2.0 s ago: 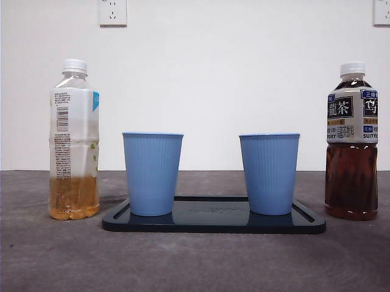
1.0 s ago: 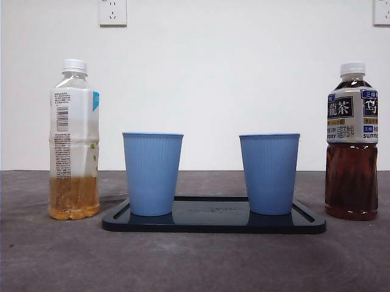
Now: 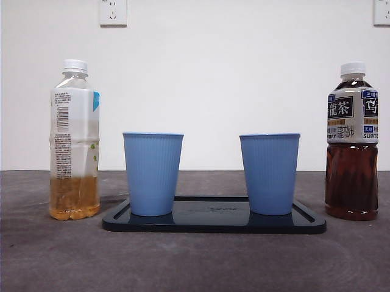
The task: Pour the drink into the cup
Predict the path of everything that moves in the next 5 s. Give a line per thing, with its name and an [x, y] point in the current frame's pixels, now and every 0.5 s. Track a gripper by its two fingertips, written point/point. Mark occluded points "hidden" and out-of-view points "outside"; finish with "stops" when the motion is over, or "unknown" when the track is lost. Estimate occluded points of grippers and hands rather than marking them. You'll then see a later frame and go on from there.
dark oolong tea bottle: [352, 143] [352, 143] [352, 143] [352, 143] [352, 143] [357, 143] [364, 115] [368, 73] [362, 68] [346, 79] [340, 82]
right gripper: outside outside [360, 107]/[389, 122] [335, 133]/[383, 147] [322, 137]/[366, 148] [331, 139]/[359, 146] [345, 119]/[366, 120] [364, 90]/[377, 86] [368, 87]/[379, 81] [353, 97]/[366, 89] [346, 99]/[359, 91]

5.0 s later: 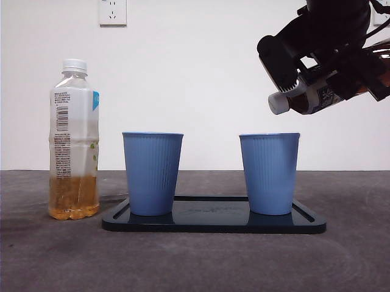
dark oolong tea bottle: [340, 82] [338, 34] [337, 26] [344, 92] [343, 131] [344, 142] [350, 143] stops
left gripper: outside outside outside outside outside outside outside [32, 13]/[0, 27] [58, 109]/[9, 122] [97, 151]/[44, 161] [100, 158]/[64, 165]
right gripper: [346, 99]/[359, 91] [334, 53]/[350, 48] [313, 35]/[337, 31] [319, 95]/[344, 96] [318, 131]/[344, 132] [315, 141]/[342, 143] [312, 151]/[355, 152] [332, 133]/[386, 133] [369, 81]/[389, 89] [363, 15]/[389, 33] [362, 15]/[389, 34]

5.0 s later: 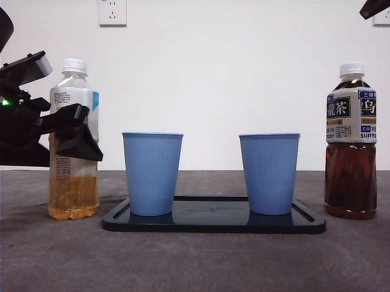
white-labelled bottle of yellow drink: [74, 142] [61, 139] [49, 92] [48, 77] [55, 79] [68, 75] [73, 75] [73, 56] [67, 22] [67, 72] [62, 114]
left gripper: [101, 158]/[64, 165] [84, 159]/[58, 160] [49, 117]/[31, 114] [34, 101]/[20, 97] [37, 100]/[26, 94] [52, 94]/[40, 89] [59, 94]/[47, 89] [78, 80]/[60, 76] [90, 41]/[65, 42] [91, 93]/[65, 95] [84, 134]/[60, 136]
right gripper: [362, 16]/[389, 34] [361, 5]/[389, 26] outside [379, 48]/[389, 70] [374, 46]/[389, 68] [371, 44]/[389, 67] [369, 43]/[389, 66] [372, 46]/[389, 68] [373, 47]/[389, 70] [374, 49]/[389, 71] [379, 54]/[389, 75]

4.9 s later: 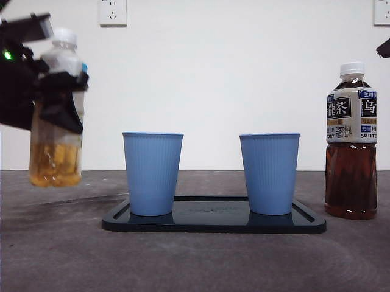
white-labelled bottle of yellow drink: [58, 111] [73, 124] [77, 136] [79, 139] stops
left gripper: [82, 131]/[57, 134] [95, 143]/[71, 146] [99, 153]/[75, 156] [101, 156]/[76, 159] [103, 161]/[70, 164] [104, 169]/[53, 172] [78, 139]/[19, 147] [47, 82]/[0, 95] [13, 64]/[0, 79] [14, 63]/[0, 79] outside
right gripper: [377, 52]/[389, 74] [384, 59]/[389, 80] [384, 60]/[389, 81] [384, 60]/[389, 81] [384, 60]/[389, 81] [385, 60]/[389, 82] [366, 28]/[389, 70] [341, 43]/[386, 88] [325, 70]/[389, 100] [322, 66]/[389, 97] [322, 66]/[389, 97]

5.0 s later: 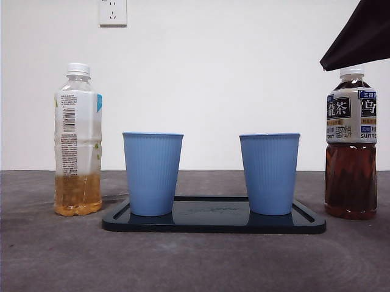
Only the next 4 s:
right gripper: [322, 66]/[389, 97] [322, 66]/[389, 97] [322, 66]/[389, 97] [322, 65]/[389, 97] [369, 33]/[389, 64] outside outside outside outside

